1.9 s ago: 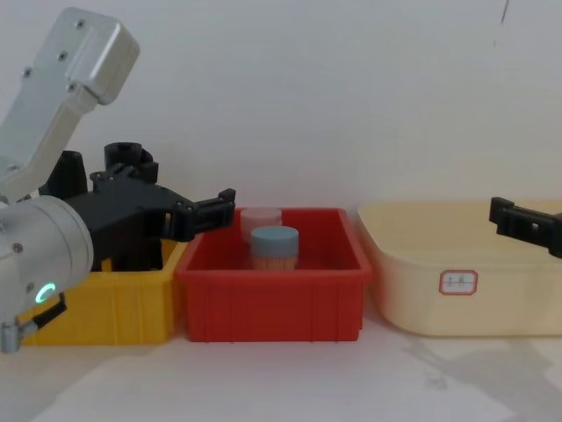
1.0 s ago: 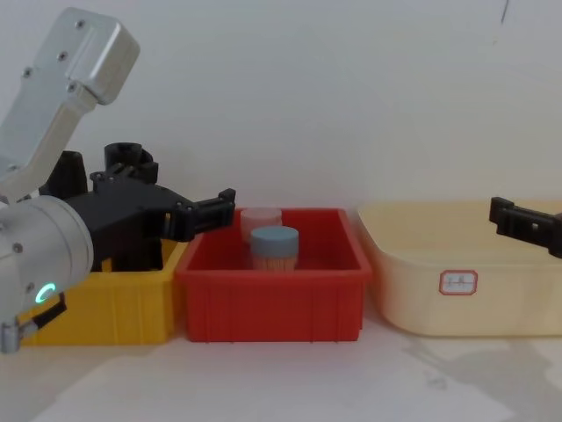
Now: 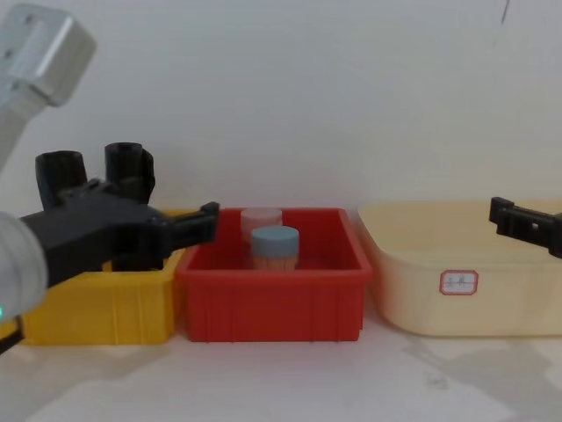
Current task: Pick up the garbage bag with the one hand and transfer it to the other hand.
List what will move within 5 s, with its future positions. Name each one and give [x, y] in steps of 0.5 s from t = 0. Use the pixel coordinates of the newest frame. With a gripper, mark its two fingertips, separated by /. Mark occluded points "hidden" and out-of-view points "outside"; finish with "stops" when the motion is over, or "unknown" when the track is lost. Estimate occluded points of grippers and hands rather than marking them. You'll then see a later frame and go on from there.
black garbage bag roll: [69, 227] [69, 227] [69, 227] [69, 227] [69, 227] [69, 227] [67, 226] [55, 222] [80, 184] [151, 111] [227, 59]
robot's left gripper: [142, 183]/[219, 210] [55, 192]/[135, 211] [17, 181]/[94, 194] [21, 179]/[95, 195] [12, 176]/[85, 192] [22, 180]/[92, 194] [40, 183]/[99, 195] [41, 178]/[78, 189] [74, 140]/[104, 153] [147, 56]/[171, 65] outside
robot's right gripper: [492, 200]/outside [492, 200]/outside [492, 200]/outside [492, 200]/outside [492, 200]/outside [492, 200]/outside [492, 200]/outside [492, 200]/outside [474, 150]/[551, 138] [438, 74]/[505, 58] [393, 76]/[451, 48]

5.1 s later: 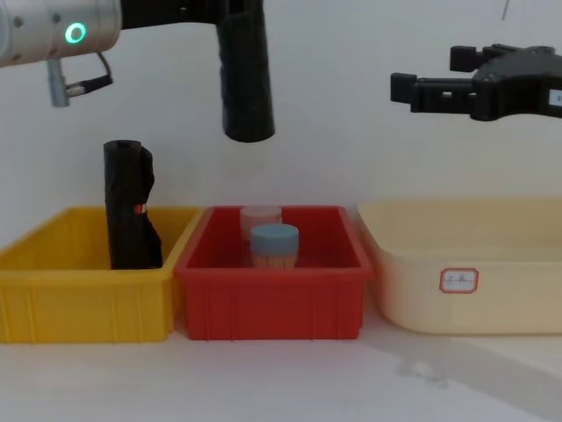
black garbage bag roll: [242, 50] [278, 55] [293, 63] [308, 70] [316, 74] [320, 76] [323, 78] [325, 78] [327, 76] [338, 72] [366, 68]
robot's left gripper: outside outside [284, 11]/[308, 13] [300, 15]/[324, 16] [304, 14]/[329, 15] [307, 14]/[332, 14] [312, 17]/[337, 17] [314, 17]/[339, 17] [309, 18]/[347, 18] [297, 17]/[364, 16] [276, 5]/[347, 3]
robot's right gripper: [388, 80]/[445, 50] [358, 81]/[417, 50] [319, 90]/[379, 59] [290, 104]/[351, 75] [287, 112]/[348, 86] [295, 128]/[355, 106] [292, 122]/[346, 105] [300, 111]/[334, 102] [300, 109]/[334, 100] [309, 104]/[343, 95] [340, 100]/[373, 93]

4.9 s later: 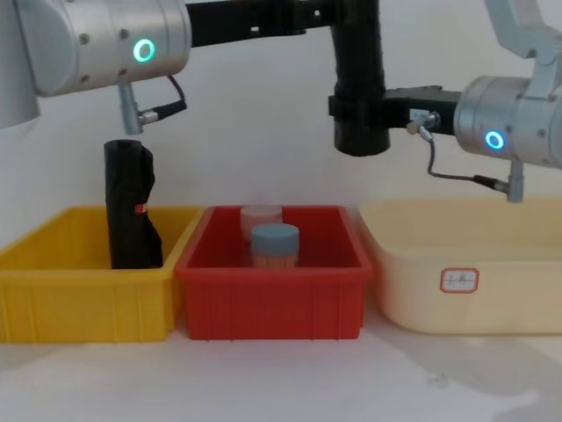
black garbage bag roll: [357, 67] [399, 71] [482, 186] [548, 278] [542, 278] stops
robot's left gripper: [285, 7]/[356, 5] [229, 5]/[301, 4] [165, 2]/[239, 9] outside/[212, 12] outside/[204, 12] stops
robot's right gripper: [332, 99]/[365, 92] [374, 104]/[407, 96] [429, 131]/[470, 119] [443, 144]/[505, 125] [447, 147]/[509, 127] [405, 134]/[462, 113] [331, 126]/[381, 102] [226, 139]/[275, 111] [198, 163]/[248, 132] [201, 188]/[249, 155] [209, 200]/[254, 166]

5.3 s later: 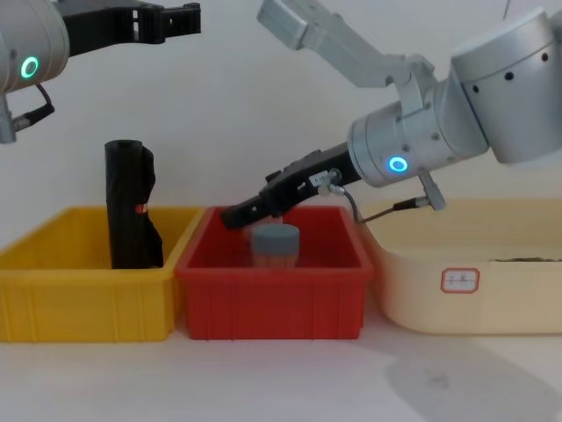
toothpick jar with blue lid: [275, 267] [275, 267] [275, 267] [267, 248] [271, 225] [322, 185] [372, 145] [413, 125] [416, 184] [419, 244] [420, 268]
robot's right gripper: [218, 217]/[262, 181] [231, 237]/[273, 201] [241, 252]/[282, 217] [243, 245]/[274, 221] [233, 191]/[265, 175] [287, 85]/[322, 77] [375, 46]/[409, 40] [394, 90]/[426, 84] [394, 146]/[440, 133] [391, 118]/[439, 106] [379, 56]/[430, 44]

